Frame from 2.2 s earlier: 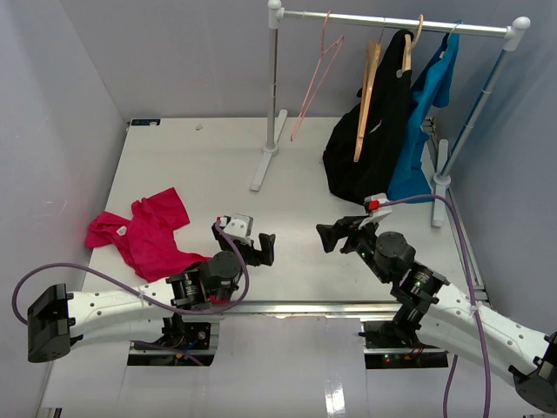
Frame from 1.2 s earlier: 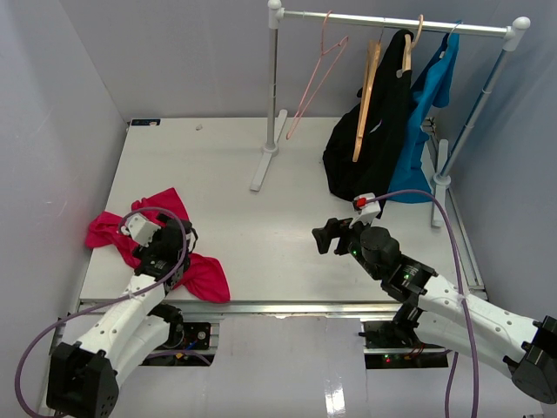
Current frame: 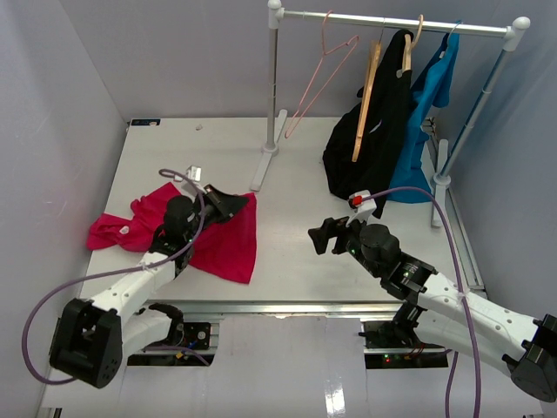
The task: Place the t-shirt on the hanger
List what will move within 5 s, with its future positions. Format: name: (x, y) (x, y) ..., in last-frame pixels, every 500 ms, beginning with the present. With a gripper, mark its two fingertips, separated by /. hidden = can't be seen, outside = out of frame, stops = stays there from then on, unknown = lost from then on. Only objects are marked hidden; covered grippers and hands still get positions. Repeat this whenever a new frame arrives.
red t-shirt: (184, 231) (218, 224) (242, 220) (248, 219) (248, 219) (248, 219) (249, 220) (258, 224) (266, 228) stops
robot's left gripper: (248, 199)/(248, 199) (300, 192)/(304, 192) (217, 188)/(231, 180) (187, 229)/(199, 215) (190, 244)/(199, 233) (193, 237)/(193, 237) (232, 205)/(232, 205) (277, 235)/(285, 237) (248, 226)/(261, 225) (237, 241)/(250, 240) (247, 249)/(261, 249)
robot's right gripper: (310, 230)/(334, 222) (312, 229)/(336, 221) (305, 236)/(330, 225) (301, 240)/(325, 227) (300, 242)/(323, 229) stops

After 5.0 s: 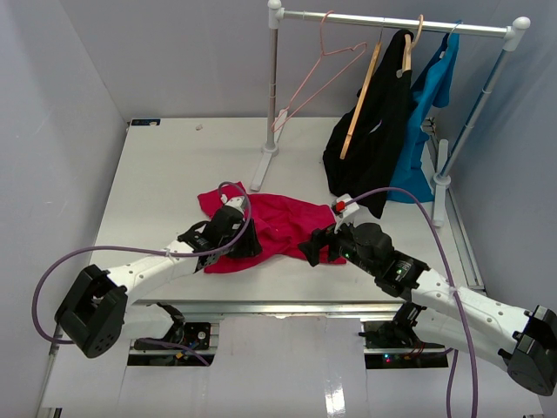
robot's left gripper: (247, 249)/(260, 249) (251, 244)/(251, 244) (242, 225)/(242, 225) (218, 219)/(218, 219) (208, 219)/(208, 219) (230, 227)/(230, 227) (261, 225)/(261, 225) (283, 226)/(297, 231) (240, 234)/(251, 233) (234, 229)/(249, 227) (238, 220)/(238, 220)
robot's right gripper: (299, 244)/(322, 230) (299, 244)/(322, 230) (290, 244)/(313, 229) (274, 243)/(290, 232) (261, 241)/(272, 232) (252, 222)/(263, 211) (282, 230)/(301, 219) (305, 227)/(326, 220) (288, 249)/(304, 241) (286, 250)/(301, 241) (285, 258)/(300, 248)

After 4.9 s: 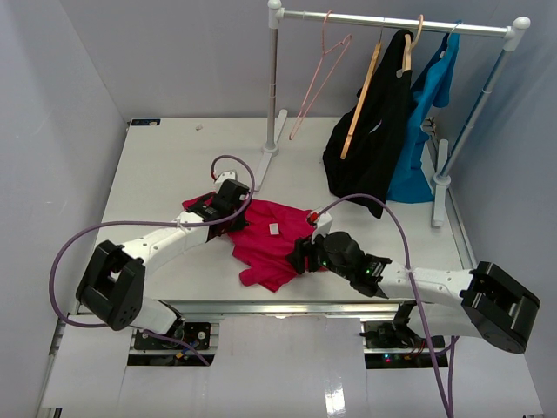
red t-shirt: (265, 237) (268, 232) (272, 226) (275, 228) (277, 231) stops
robot's left gripper: (238, 222)/(238, 222) (226, 176)/(226, 176) (223, 220)/(223, 220) (223, 238)/(239, 233) (228, 248)/(241, 245) (226, 251)/(240, 249) (228, 243)/(241, 242) (227, 242)/(234, 241) (228, 239)/(241, 239) (226, 243)/(233, 243) (231, 239)/(231, 239)
robot's right gripper: (286, 257)/(301, 247) (298, 206)/(298, 206) (310, 234)/(311, 234) (300, 258)/(315, 248) (291, 253)/(307, 243) (292, 250)/(309, 240) (301, 251)/(318, 241) stops

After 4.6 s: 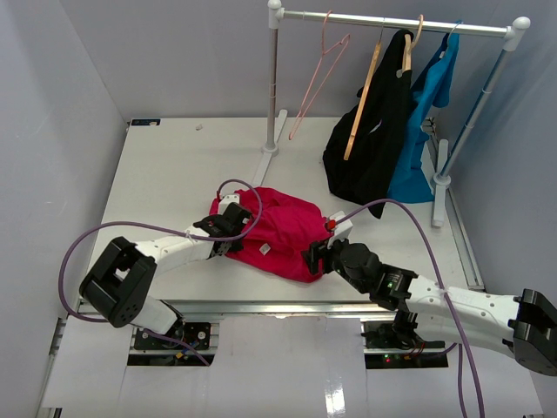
wooden hanger: (365, 91) (365, 91) (365, 91) (365, 91) (365, 91) (361, 91) (361, 91) (365, 89) (371, 86) (371, 105) (368, 148)
robot's left gripper: (227, 243)/(233, 242) (231, 239)/(231, 239) (241, 231)/(241, 231) (246, 238)/(246, 238) (251, 241)/(251, 241) stops
robot's right gripper: (301, 252)/(319, 242) (301, 253)/(319, 243) (298, 218)/(319, 210) (342, 129)/(373, 133) (343, 94)/(374, 96) (352, 84)/(372, 84) (362, 77)/(375, 77) (366, 80)/(377, 80) (372, 77)/(376, 76) (385, 70)/(388, 70) (363, 130)/(367, 130)

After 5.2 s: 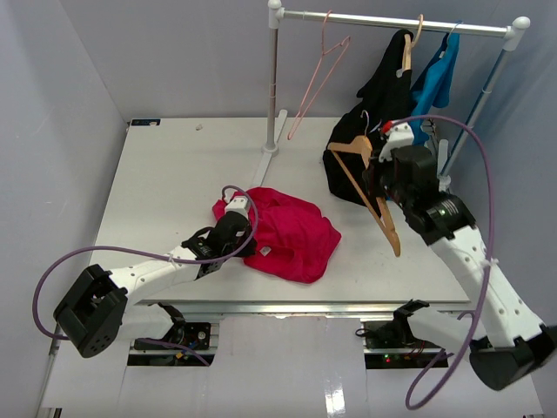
red t-shirt: (278, 233) (284, 232) (285, 232) (284, 232) (282, 232) (282, 230) (271, 230) (265, 232) (270, 230) (266, 236) (268, 237)
wooden hanger: (366, 183) (348, 236) (345, 245) (342, 255) (333, 248) (320, 231) (305, 233) (298, 236) (301, 230) (306, 247) (309, 246)
robot's left gripper: (255, 243)/(255, 243) (268, 216)/(268, 216) (248, 213)/(248, 213) (248, 214)/(248, 214) (254, 214)/(254, 214) (267, 203)/(267, 203) (281, 196)/(281, 196) (279, 206)/(279, 206) (276, 214)/(286, 220) (258, 190)/(269, 203) (238, 201)/(246, 220)
robot's right gripper: (364, 172)/(368, 172) (348, 231)/(351, 229) (352, 244)/(354, 242) (345, 256)/(347, 254) (334, 247)/(336, 246) (320, 226)/(322, 224) (298, 231)/(300, 228) (300, 232)/(301, 230) (298, 226)/(300, 224) (303, 245)/(305, 243) (310, 242)/(311, 239)

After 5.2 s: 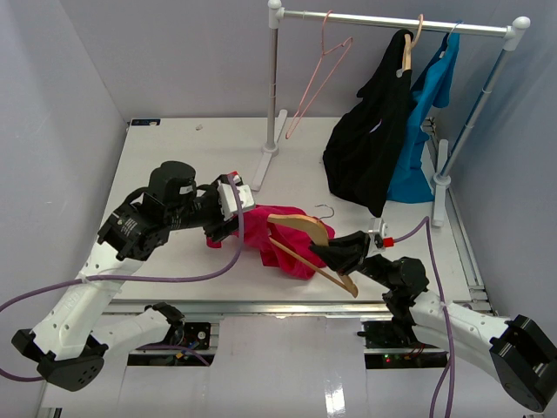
red t-shirt: (270, 238) (268, 239) (264, 239) (253, 243) (249, 246) (253, 247) (256, 246) (255, 244) (255, 243) (254, 245) (251, 248)
wooden hanger: (311, 246) (310, 248) (306, 249) (293, 247) (286, 249) (287, 248) (290, 243) (290, 239) stops
robot's left gripper: (239, 201)/(245, 225) (251, 212)/(253, 231) (257, 231)/(257, 239) (273, 233)/(273, 239) (281, 234)/(281, 239) (281, 234)/(282, 243) (283, 234)/(285, 248) (277, 223)/(279, 233) (273, 222)/(277, 240) (277, 233)/(278, 238) (278, 231)/(279, 235)
robot's right gripper: (309, 244)/(310, 241) (308, 248)/(309, 245) (307, 251)/(307, 248) (291, 245)/(291, 241) (283, 247)/(284, 244) (285, 243)/(286, 240) (288, 240)/(289, 237) (292, 235)/(293, 232) (291, 236)/(292, 233) (292, 239)/(293, 234) (292, 237)/(297, 220)

